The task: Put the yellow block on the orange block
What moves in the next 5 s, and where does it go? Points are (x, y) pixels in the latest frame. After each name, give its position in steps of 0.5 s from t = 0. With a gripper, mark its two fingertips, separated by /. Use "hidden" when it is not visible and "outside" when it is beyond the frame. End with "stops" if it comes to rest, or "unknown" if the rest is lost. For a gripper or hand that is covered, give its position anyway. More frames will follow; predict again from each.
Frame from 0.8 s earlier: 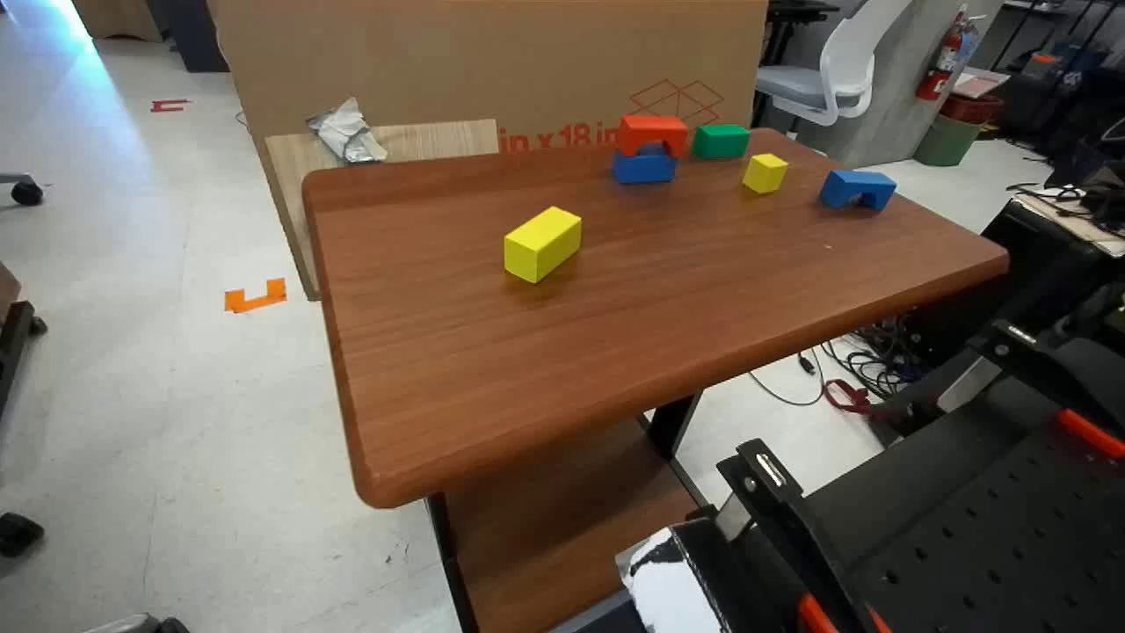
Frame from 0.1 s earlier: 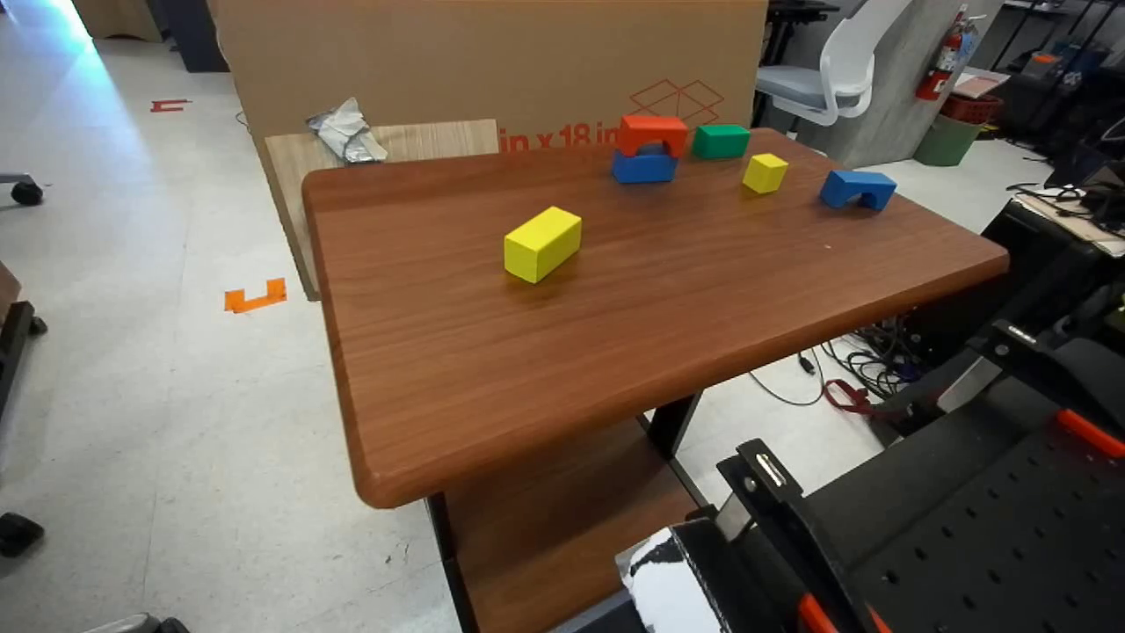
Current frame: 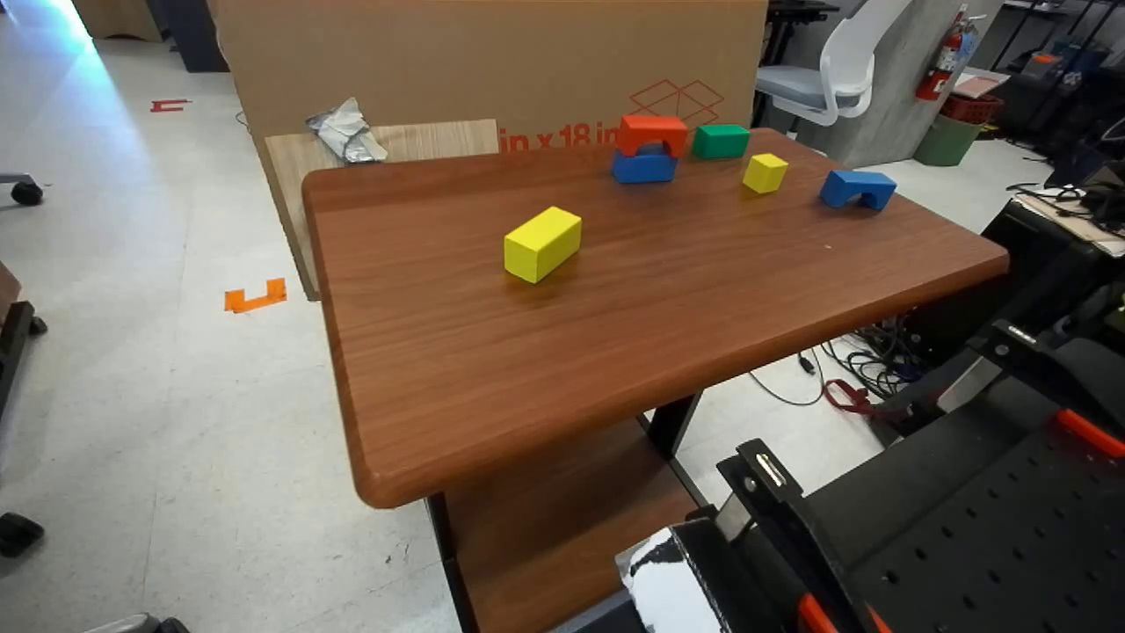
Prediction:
long yellow rectangular block: (543, 244) (543, 244) (543, 244) (543, 244) (543, 244) (543, 244) (541, 242) (538, 212) (581, 143) (645, 61) (675, 46)
black two-finger robot gripper: outside outside (650, 18)/(768, 26) (601, 150)/(691, 109) (556, 205)/(631, 154) (518, 251)/(586, 195) (511, 271)/(559, 210) (506, 239)/(559, 184) (541, 162)/(607, 123) (598, 71)/(675, 48) (629, 56)/(705, 38)

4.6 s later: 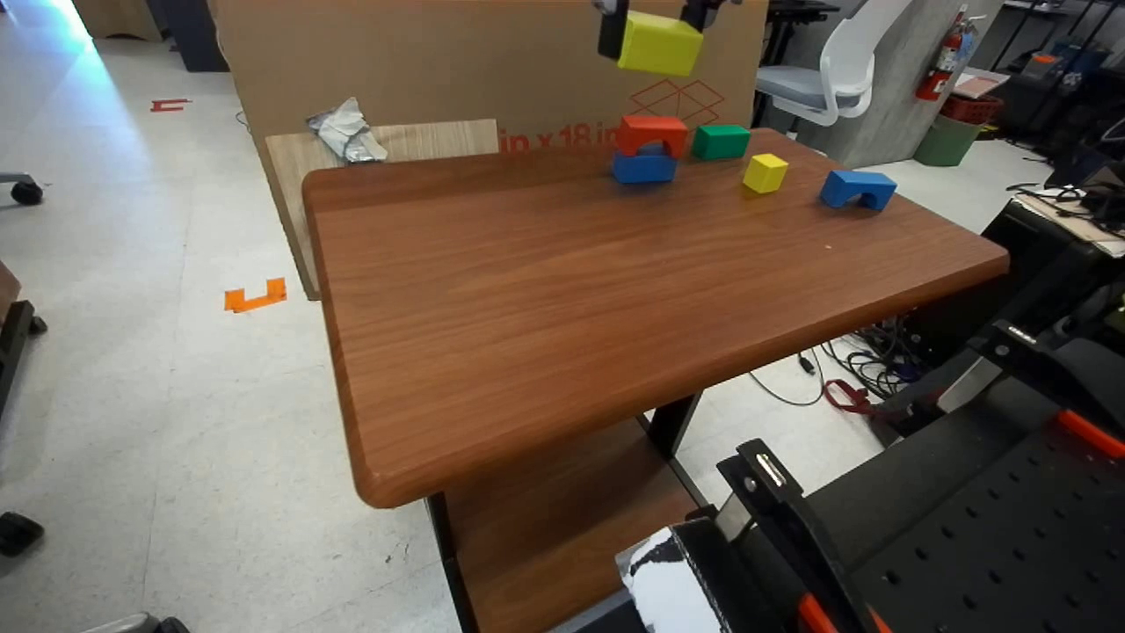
long yellow rectangular block: (657, 44) (679, 47) (700, 50) (703, 63) (679, 79) (667, 92) (667, 100) stops
black two-finger robot gripper: (610, 53)/(689, 33) (634, 56)/(709, 39) (659, 60)/(729, 45) (661, 73)/(730, 59) (639, 91)/(707, 71) (626, 102)/(696, 82) (622, 104)/(701, 92) (618, 106)/(705, 101) (622, 77)/(715, 75) (646, 35)/(746, 35) (652, 35)/(752, 35)

